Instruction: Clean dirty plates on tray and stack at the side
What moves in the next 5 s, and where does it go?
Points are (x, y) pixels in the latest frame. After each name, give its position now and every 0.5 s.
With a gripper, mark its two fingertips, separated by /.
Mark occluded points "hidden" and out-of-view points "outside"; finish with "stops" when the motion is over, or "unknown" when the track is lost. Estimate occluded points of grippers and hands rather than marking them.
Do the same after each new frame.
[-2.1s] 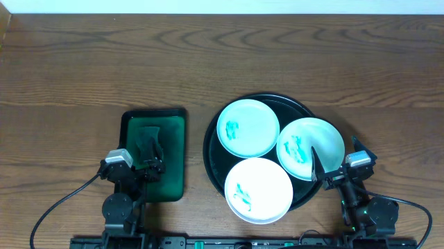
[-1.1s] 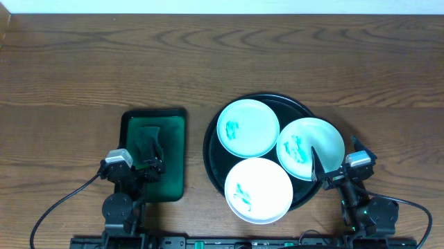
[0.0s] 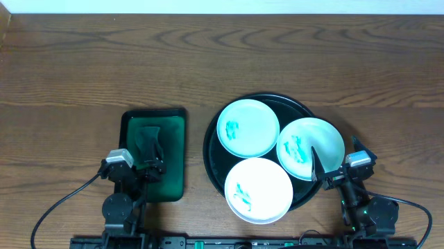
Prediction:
robot's left gripper: (125, 143)/(152, 139) (141, 149)/(167, 146) (142, 135)/(169, 129) stops
robot's right gripper: (313, 147)/(350, 138) (313, 147)/(350, 138) (313, 147)/(350, 138) (313, 147)/(350, 138) (310, 149)/(346, 137) (295, 164)/(323, 149) (297, 144)/(326, 140) (294, 140)/(324, 137) (270, 124)/(297, 115) (261, 116)/(281, 112) (263, 119)/(279, 119)

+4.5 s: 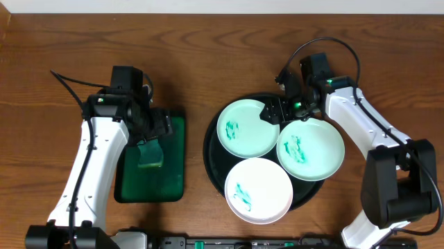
green sponge: (149, 147) (149, 147) (149, 147) (149, 147) (149, 147) (149, 147) (149, 147) (149, 147) (149, 147) (150, 143) (146, 126)
robot's left gripper: (144, 133)/(171, 127) (144, 133)/(171, 127) (144, 133)/(171, 127) (146, 133)/(168, 128) (150, 133)/(164, 129) (138, 140)/(161, 136) (137, 150)/(160, 145) (140, 147)/(161, 142) (150, 143)/(153, 142) (154, 144)/(156, 144) (141, 122)/(144, 122)
robot's right gripper: (261, 116)/(281, 113) (263, 118)/(279, 119) (270, 120)/(272, 120) (271, 121)/(271, 121) (271, 122)/(271, 122) (272, 123)/(272, 123) stops

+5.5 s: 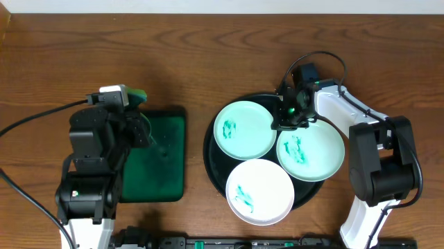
green sponge: (137, 100) (137, 101) (137, 101) (137, 101) (137, 101) (137, 101) (137, 101) (137, 101) hidden (142, 136) (143, 92)
robot's left gripper: (134, 107)/(136, 107) (135, 107)/(137, 107) (135, 107)/(137, 107) (135, 107)/(137, 107) (135, 107)/(137, 107) (135, 107)/(137, 107) (135, 107)/(137, 107) (135, 108)/(137, 108) (140, 144)/(142, 143) (139, 143)/(141, 142) (138, 98)/(140, 98)

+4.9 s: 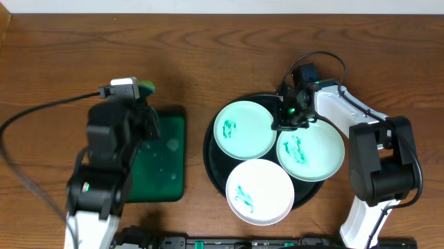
green sponge: (144, 92) (139, 93) (158, 141) (191, 127) (246, 135) (258, 134) (236, 131) (242, 134) (261, 139) (255, 125) (232, 122)
robot's left gripper: (141, 99)/(143, 99) (135, 101)/(137, 101) (155, 147)/(157, 147) (195, 121)/(197, 121) (250, 134)/(252, 134) (259, 134)/(261, 133) (225, 129)/(226, 129) (230, 131)/(232, 131) (265, 139)/(267, 139) (254, 120)/(255, 119) (224, 121)/(225, 121)

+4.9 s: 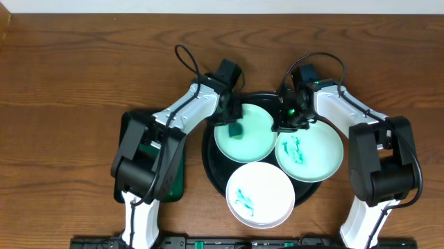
green sponge: (235, 121) (220, 127) (238, 132) (250, 137) (223, 133) (218, 122) (207, 123) (196, 124) (191, 122) (188, 121) (180, 118)
mint green plate: (246, 133) (236, 134) (237, 135) (237, 135) (237, 133) (237, 130) (239, 123) (259, 113) (260, 119) (268, 112) (260, 119)
mint green plate: (309, 151) (302, 145) stops
robot's left gripper: (229, 120)/(231, 120) (213, 127)/(214, 127) (245, 132)/(247, 132) (253, 135)/(254, 135) (219, 133)/(221, 133) (217, 120)/(219, 121) (201, 119)/(203, 119) (192, 116)/(195, 117) (189, 114)/(191, 114) (188, 114)/(190, 114) (177, 111)/(179, 111)
robot's right gripper: (273, 130)/(273, 130) (267, 130)/(267, 130) (267, 131)/(267, 131) (267, 131)/(267, 131) (267, 131)/(267, 131) (266, 123)/(266, 123) (263, 117)/(263, 117) (291, 103)/(291, 103) (284, 105)/(284, 105) (290, 100)/(290, 100) (271, 105)/(271, 105)

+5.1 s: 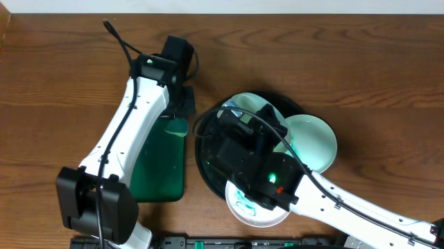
mint green plate: (258, 122) (259, 123) (260, 115) (310, 100) (376, 104) (385, 119) (388, 124) stops
robot's right gripper: (269, 107)/(269, 107) (270, 106)/(270, 106) (274, 108)/(274, 108) (340, 93)/(340, 93) (432, 132)/(432, 132) (414, 148)/(414, 148) (404, 147)/(410, 156) (368, 98)/(399, 114) (345, 95)/(377, 98) (335, 121)/(359, 129) (329, 136)/(352, 147)

